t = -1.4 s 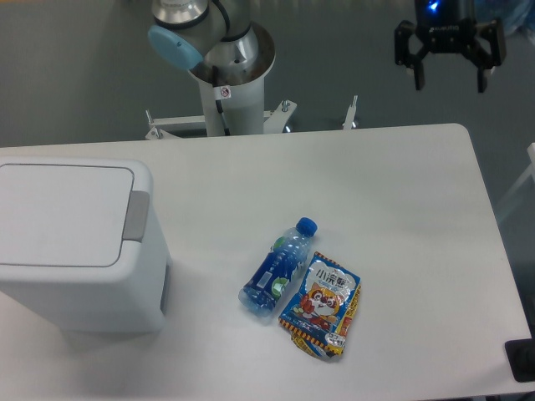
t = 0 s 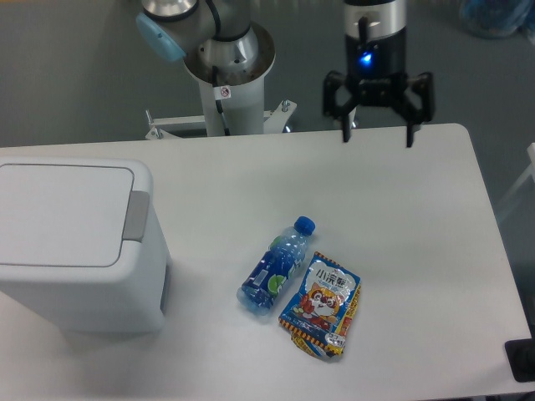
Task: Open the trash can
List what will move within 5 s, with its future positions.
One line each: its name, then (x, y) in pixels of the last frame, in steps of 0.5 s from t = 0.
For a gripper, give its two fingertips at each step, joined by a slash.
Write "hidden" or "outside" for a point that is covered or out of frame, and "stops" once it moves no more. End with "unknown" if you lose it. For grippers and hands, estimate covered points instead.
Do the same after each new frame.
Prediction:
white trash can lid: (64, 215) (64, 215) (64, 215) (64, 215) (64, 215) (64, 215) (64, 215) (64, 215) (64, 215) (64, 215) (5, 188)
gripper: (408, 143)/(350, 139) (334, 176)/(274, 175) (278, 205)/(215, 204) (223, 215)/(158, 210) (207, 225)/(143, 219) (201, 230)/(137, 223) stops

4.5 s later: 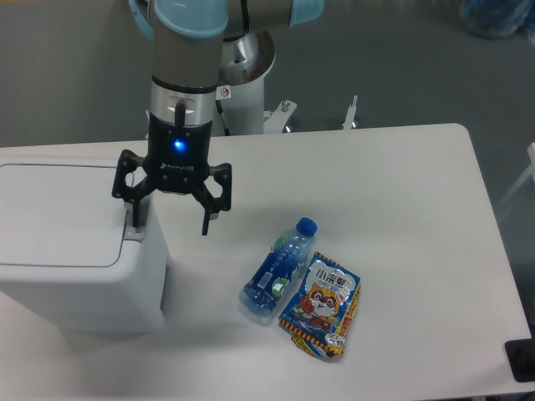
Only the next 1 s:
white trash can lid: (64, 215) (5, 188) (5, 190)

